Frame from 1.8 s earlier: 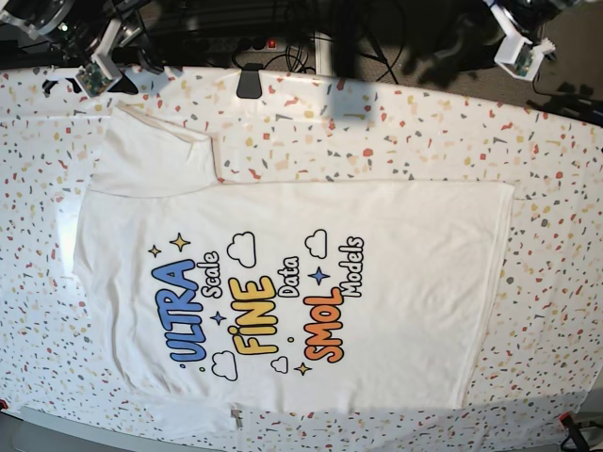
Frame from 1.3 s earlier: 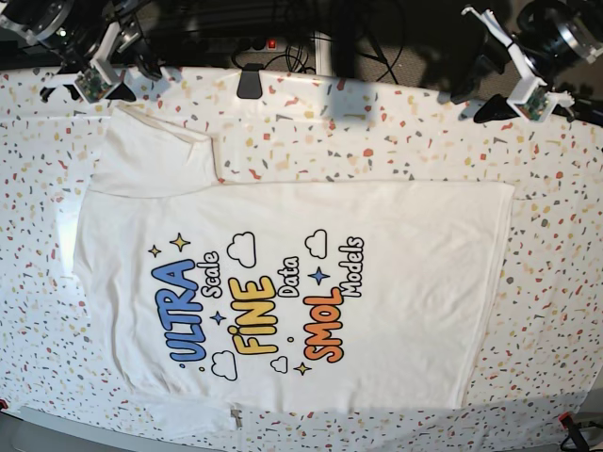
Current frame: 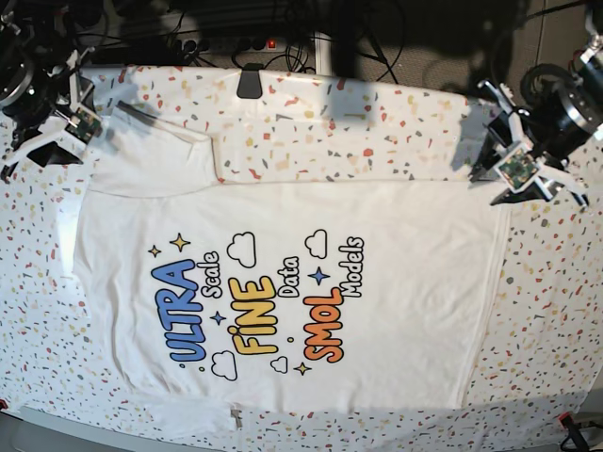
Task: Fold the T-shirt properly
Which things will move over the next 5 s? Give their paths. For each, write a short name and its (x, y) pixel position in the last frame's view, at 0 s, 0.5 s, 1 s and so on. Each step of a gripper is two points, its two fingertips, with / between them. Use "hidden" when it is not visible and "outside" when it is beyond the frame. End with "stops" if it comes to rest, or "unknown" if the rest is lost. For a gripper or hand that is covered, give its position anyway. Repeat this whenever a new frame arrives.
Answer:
robot's left gripper: (486, 194)/(468, 173) (464, 193)/(455, 173) (489, 183)/(485, 164) (487, 184)/(483, 166) (483, 173)/(483, 172) (479, 181)/(479, 180) stops
robot's right gripper: (110, 128)/(95, 154) (141, 91)/(129, 118) (132, 89)/(120, 116) (133, 89)/(120, 116) (137, 90)/(124, 117) (135, 101)/(117, 133) (141, 92)/(126, 123) (140, 98)/(127, 128) (136, 113)/(122, 141) (141, 107)/(127, 136) (151, 103)/(136, 133)

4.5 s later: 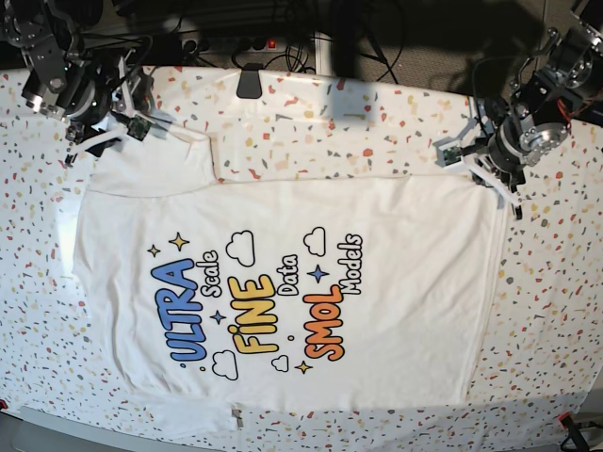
white printed T-shirt: (278, 282) (278, 282) (278, 282) (278, 282) (278, 282) (278, 282) (278, 282) (278, 282) (279, 284) (280, 292) (281, 299)
robot's left gripper: (480, 180)/(479, 180) (480, 181)/(479, 180) (480, 181)/(479, 180) (480, 181)/(479, 180) (480, 181)/(479, 180) (480, 180)/(479, 180) (480, 180)/(479, 180) (480, 180)/(479, 180) (480, 181)/(479, 180) (482, 198)/(482, 197) (480, 234)/(480, 233)
robot's right gripper: (141, 107)/(127, 136) (151, 103)/(136, 133) (156, 109)/(141, 139) (145, 106)/(131, 135) (136, 116)/(123, 145) (134, 117)/(127, 131) (134, 121)/(133, 123) (117, 157)/(116, 158) (128, 160)/(127, 161) (126, 218)/(125, 219) (112, 238)/(111, 240)

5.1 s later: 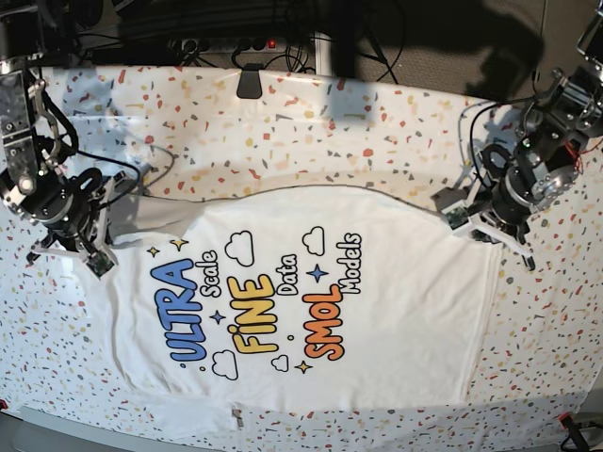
white printed T-shirt: (282, 300) (282, 305) (283, 313) (284, 322) (285, 325) (285, 329) (285, 331) (286, 334) stops
robot's left gripper: (478, 240)/(478, 239) (476, 259)/(476, 258) (496, 280)/(495, 279) (474, 297)/(473, 296) (473, 300)/(472, 299) (481, 309)/(480, 308) (483, 314)/(482, 313) (491, 313)/(491, 312) (487, 320)/(487, 320) stops
robot's right gripper: (114, 247)/(113, 248) (120, 272)/(118, 273) (123, 289)/(122, 290) (152, 315)/(151, 316) (156, 334)/(155, 335) (150, 345)/(149, 346) (141, 352)/(139, 352) (138, 362)/(136, 363) (145, 350)/(144, 351) (147, 352)/(118, 371) (155, 350)/(124, 368)

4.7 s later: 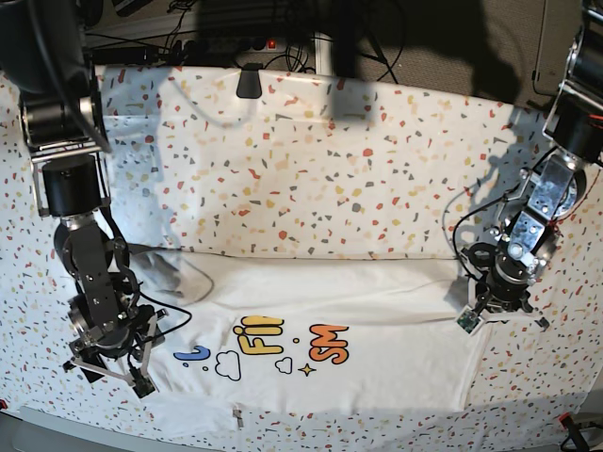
robot's left gripper: (487, 320)/(487, 320) (505, 339)/(492, 329) (508, 334)/(495, 323) (461, 283)/(453, 268) (492, 286)/(482, 265) (473, 274)/(469, 251) (495, 279)/(491, 256) (472, 266)/(471, 265) stops
robot's right gripper: (149, 352)/(119, 371) (155, 350)/(125, 368) (187, 336)/(159, 358) (163, 261)/(143, 296) (143, 243)/(127, 279) (142, 247)/(125, 282) (141, 248)/(124, 283) (143, 243)/(128, 279) (125, 244)/(116, 265) (147, 250)/(141, 271) (131, 248)/(130, 254)

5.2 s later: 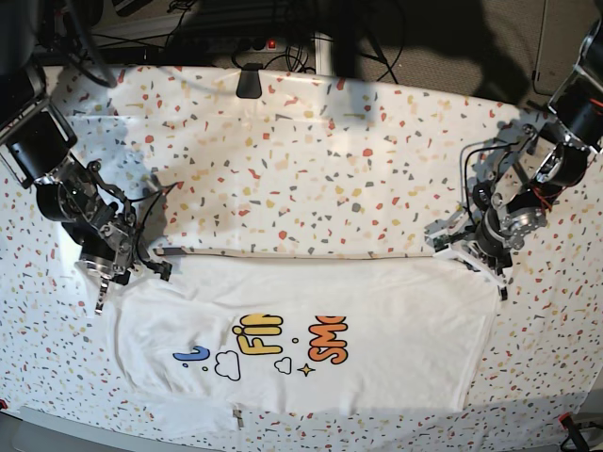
white printed T-shirt: (287, 335) (287, 336) (278, 313) (273, 270) (270, 237) (271, 221) (272, 209) (271, 204) (270, 202) stops
robot's left gripper: (472, 269)/(472, 268) (478, 272)/(478, 271) (479, 252)/(479, 252) (485, 204)/(484, 203) (480, 151)/(480, 150) (480, 146)/(479, 145) (476, 113)/(476, 112) (479, 119)/(479, 119) (480, 120)/(479, 119) (496, 124)/(489, 108) (508, 120)/(501, 105)
robot's right gripper: (123, 260)/(123, 261) (127, 261)/(126, 262) (98, 230)/(98, 231) (84, 186)/(83, 187) (76, 145)/(76, 146) (88, 121)/(87, 122) (68, 126)/(68, 127) (70, 114)/(70, 115) (64, 104)/(63, 120) (79, 81)/(78, 106) (92, 78)/(92, 104)

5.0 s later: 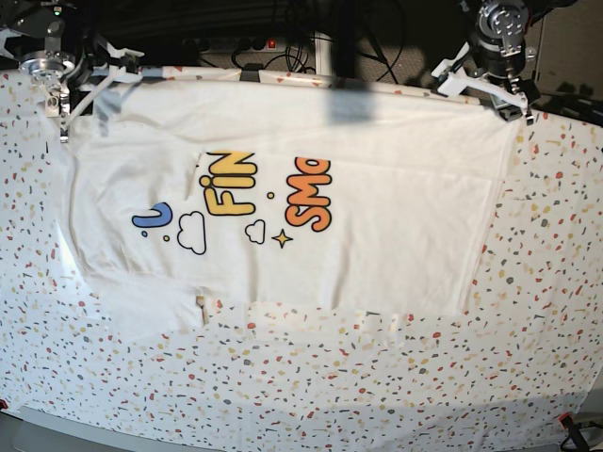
robot's left gripper: (508, 120)/(501, 105) (531, 179)/(523, 170) (509, 196)/(499, 186) (505, 295)/(491, 285) (459, 353)/(442, 342) (474, 367)/(459, 358) (484, 330)/(470, 327) (481, 329)/(468, 332) (485, 299)/(473, 303) (470, 302)/(458, 303) (449, 306)/(436, 307)
robot's right gripper: (92, 78)/(92, 104) (145, 99)/(139, 124) (197, 164)/(180, 186) (124, 262)/(95, 271) (117, 316)/(88, 325) (162, 317)/(139, 328) (157, 335)/(136, 346) (154, 313)/(133, 323) stops

